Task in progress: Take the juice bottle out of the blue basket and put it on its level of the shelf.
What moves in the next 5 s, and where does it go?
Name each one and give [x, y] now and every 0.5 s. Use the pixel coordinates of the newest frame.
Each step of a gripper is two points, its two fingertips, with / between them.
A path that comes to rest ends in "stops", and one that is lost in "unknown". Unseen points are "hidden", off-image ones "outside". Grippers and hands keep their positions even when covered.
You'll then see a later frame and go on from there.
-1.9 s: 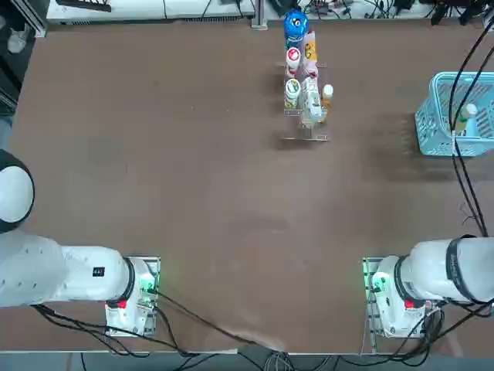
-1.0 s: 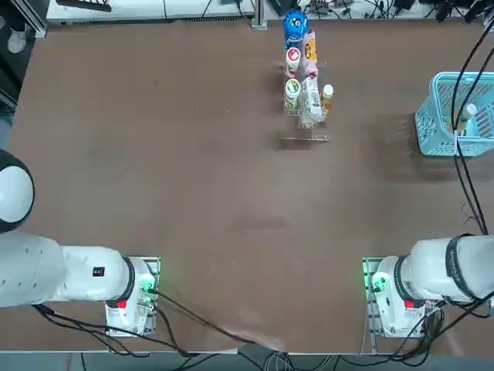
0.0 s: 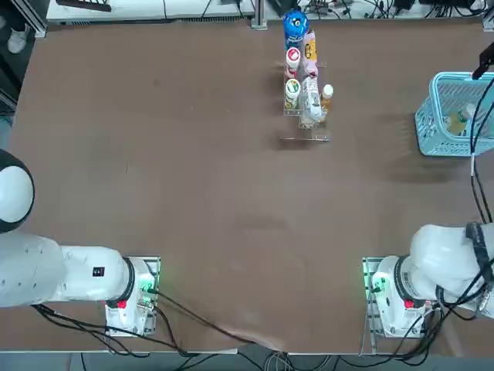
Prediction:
right gripper: [475, 77]/[492, 83] [466, 93]/[490, 98] [463, 100]/[486, 106] [459, 107]/[481, 113] [456, 109]/[478, 116] [457, 112]/[477, 119] [456, 115]/[476, 121] [455, 118]/[473, 123] [456, 118]/[471, 123] [457, 117]/[471, 122] [462, 108]/[475, 112]

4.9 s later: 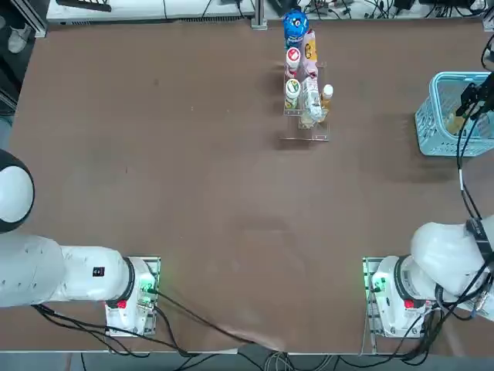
yellow juice bottle with white cap: [461, 118] [471, 97] [480, 70] [442, 62] [403, 53] [369, 48] [348, 54] [339, 56] [331, 61] [326, 67] [325, 69]
right gripper: [458, 114]/[472, 119] [474, 87]/[485, 93] [489, 55]/[492, 60] [448, 48]/[452, 53] [407, 41]/[411, 46] [370, 37]/[374, 43] [351, 46]/[355, 52] [342, 48]/[346, 54] [333, 54]/[338, 60] [326, 61]/[333, 67] [325, 63]/[331, 69]

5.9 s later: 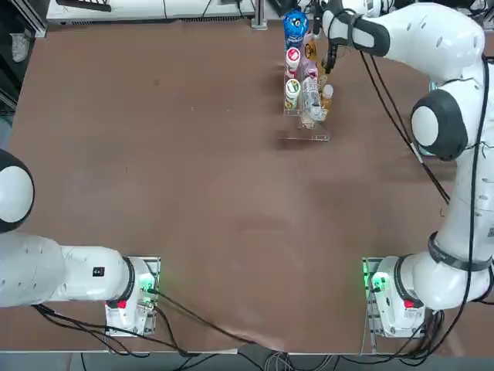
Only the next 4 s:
right gripper: [321, 66]/[328, 73] [324, 47]/[334, 55] [326, 27]/[340, 38] [336, 11]/[355, 21] [370, 8]/[395, 9] [403, 10]/[430, 9] [427, 20]/[458, 20] [431, 32]/[461, 32] [435, 33]/[466, 32]

